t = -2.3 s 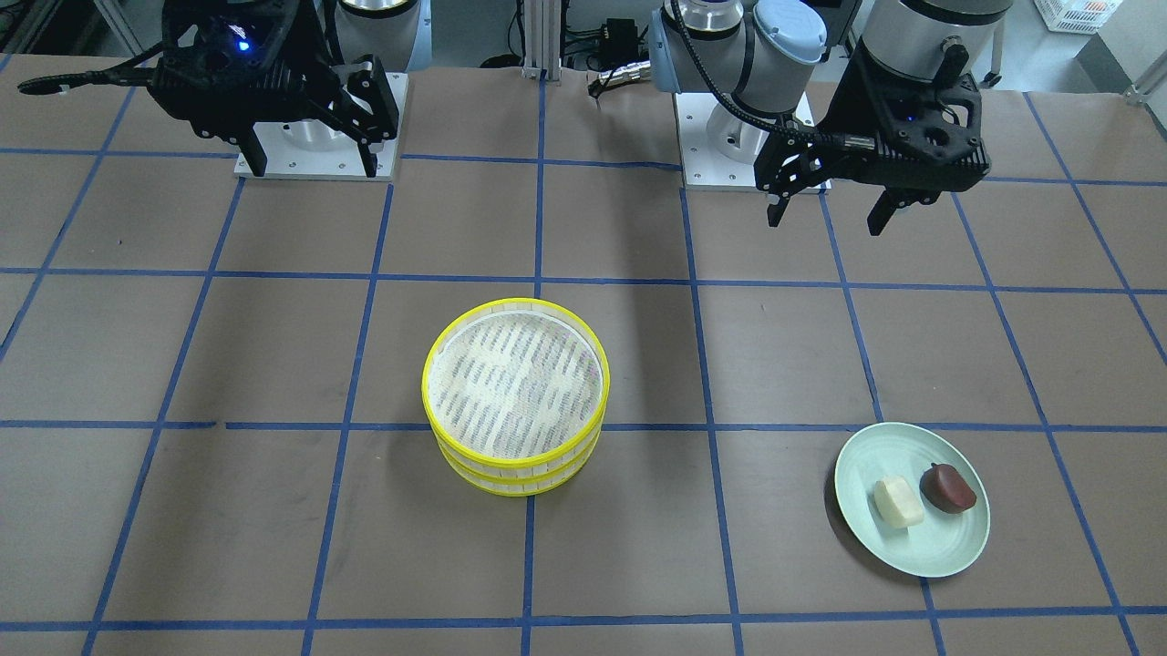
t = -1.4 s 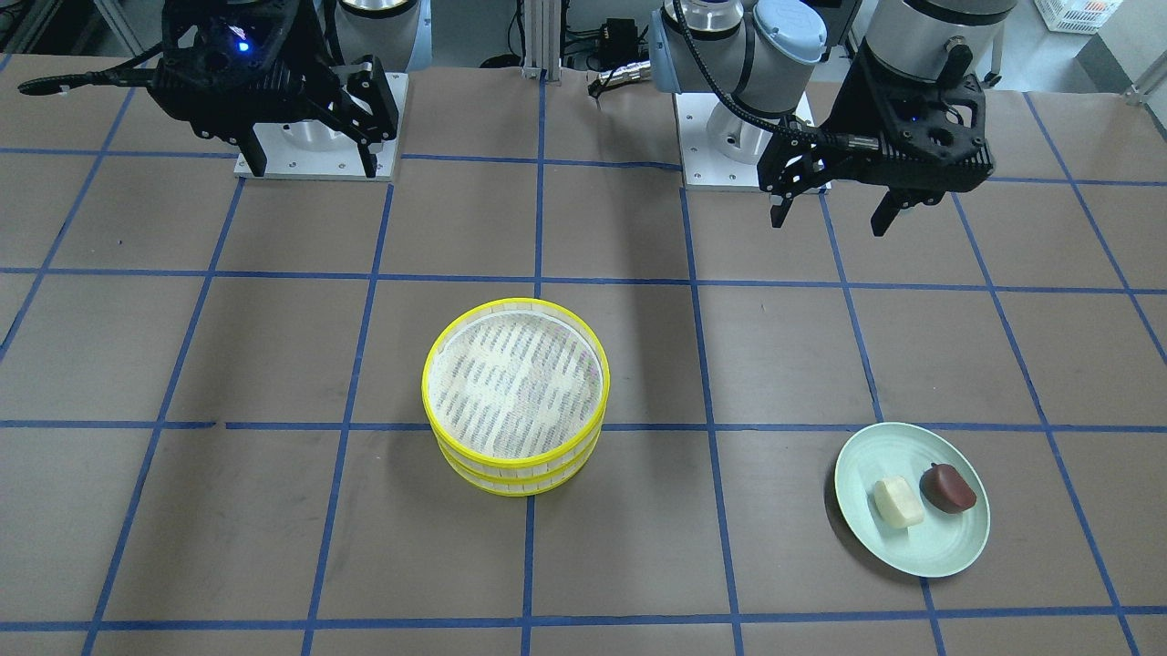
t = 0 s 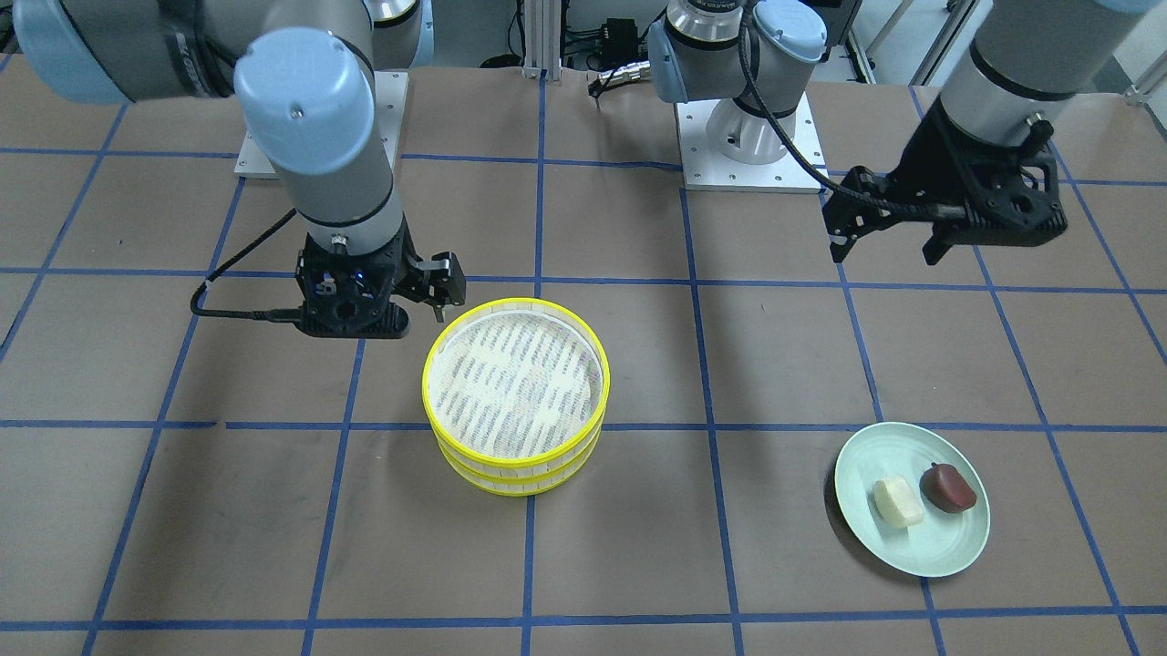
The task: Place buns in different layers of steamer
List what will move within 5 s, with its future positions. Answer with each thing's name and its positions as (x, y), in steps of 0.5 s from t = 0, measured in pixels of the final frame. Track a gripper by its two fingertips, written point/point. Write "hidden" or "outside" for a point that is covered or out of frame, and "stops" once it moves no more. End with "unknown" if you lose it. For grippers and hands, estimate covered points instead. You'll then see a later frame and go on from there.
yellow-rimmed steamer layer: (516, 386) (515, 385) (515, 384) (513, 380) (507, 364) (502, 349) (435, 329) (364, 309) (321, 297) stops
white bun: (897, 503) (897, 503) (897, 503) (897, 503) hidden hidden hidden hidden (881, 521) hidden hidden
robot's left gripper: (917, 262)/(834, 259) (955, 345)/(877, 345) (946, 427)/(873, 428) (951, 488)/(883, 493) (942, 511)/(879, 517) (928, 521)/(867, 526) (910, 520)/(876, 523) (904, 523)/(894, 524) (838, 526)/(829, 526) (722, 507)/(715, 506) (603, 469)/(596, 466)
robot's right gripper: (430, 310)/(346, 309) (446, 365)/(375, 363) (437, 380)/(395, 379) (418, 378)/(411, 378) (415, 371)/(409, 371) (404, 346)/(397, 346) (298, 311)/(290, 311) (216, 302)/(208, 303) stops

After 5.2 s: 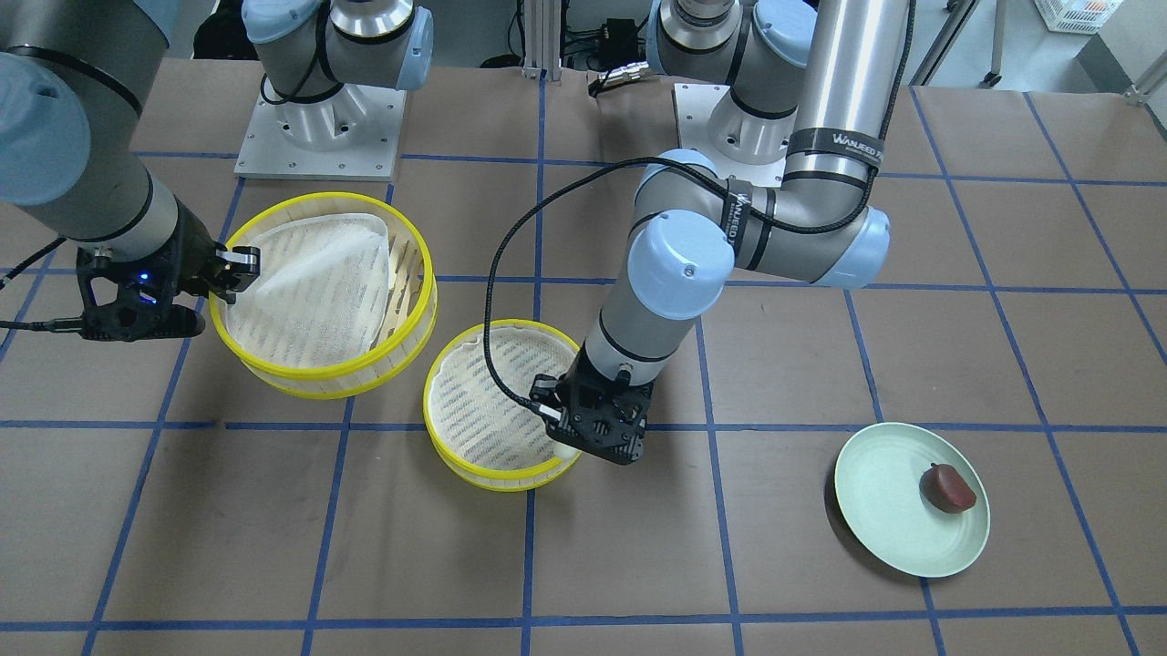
yellow-rimmed steamer layer: (325, 295) (326, 295) (327, 295) (328, 295) (369, 324) (417, 351) (467, 371) (505, 387) stops
robot's left gripper: (567, 452)/(560, 450) (545, 436)/(512, 422) (556, 424)/(487, 398) (547, 416)/(477, 391) (639, 448)/(566, 427) (810, 486)/(733, 473) (952, 479)/(874, 475) (997, 475)/(924, 479) (987, 491)/(920, 502) (973, 503)/(914, 514) (965, 504)/(909, 514)
robot's right gripper: (219, 298)/(211, 299) (220, 298)/(212, 299) (222, 298)/(214, 299) (225, 299)/(217, 299) (244, 315)/(236, 315) (341, 352)/(334, 352) (401, 374)/(394, 373) (408, 381)/(402, 381) (411, 385)/(404, 384) stops

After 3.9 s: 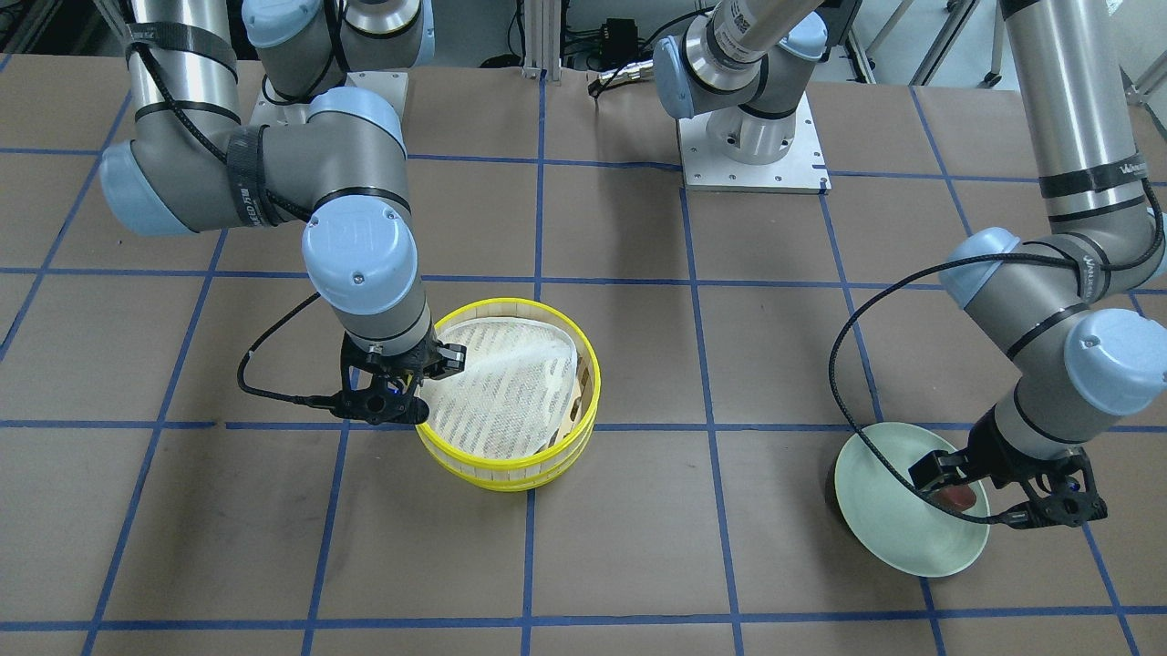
brown bun: (948, 487) (948, 489) (948, 492) (949, 495) (949, 497) (932, 500) (845, 503) (740, 476) (618, 422) (579, 393) (562, 391)
robot's left gripper: (988, 490)/(921, 499) (975, 502)/(915, 513) (965, 504)/(909, 514) (945, 508)/(922, 512) (948, 513)/(939, 515) (956, 523)/(951, 524) (878, 519)/(873, 521) (739, 484)/(733, 485) (614, 423)/(608, 424) (578, 396)/(573, 396) (566, 382)/(560, 382)
robot's right gripper: (410, 383)/(404, 383) (419, 388)/(412, 387) (418, 386)/(411, 386) (417, 384)/(410, 383) (420, 381)/(409, 381) (443, 373)/(378, 370) (428, 290)/(340, 284) (399, 202)/(302, 194) (355, 198)/(256, 189) stops

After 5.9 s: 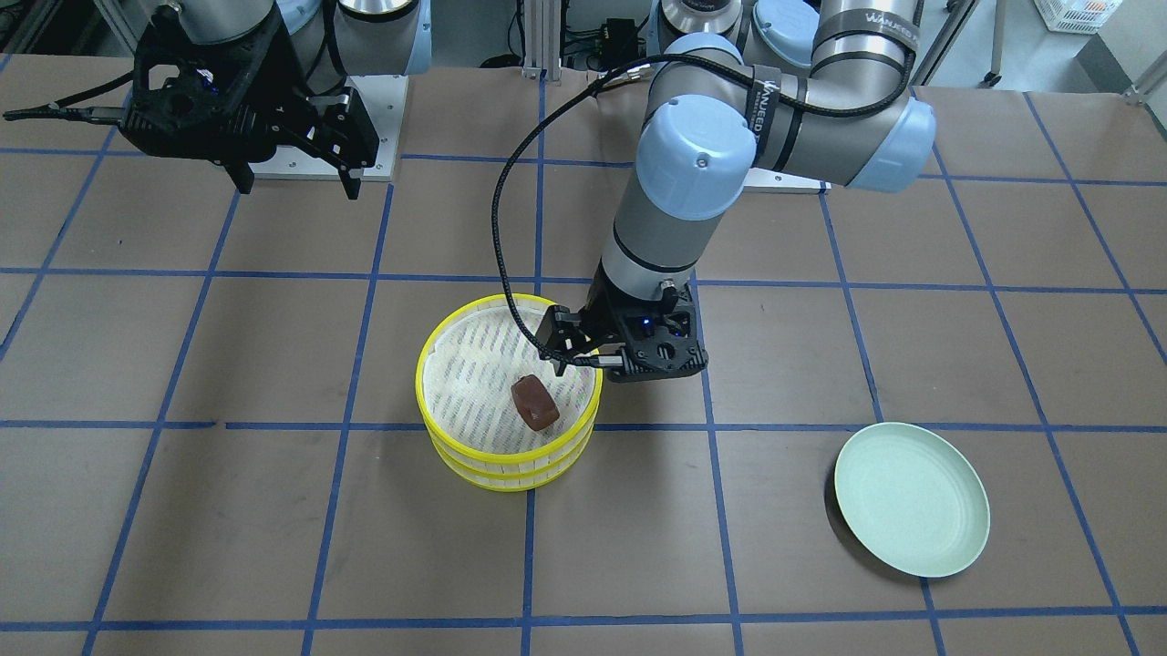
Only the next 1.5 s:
robot's left gripper: (638, 367)/(564, 373) (794, 367)/(712, 370) (894, 303)/(810, 308) (874, 253)/(790, 252)

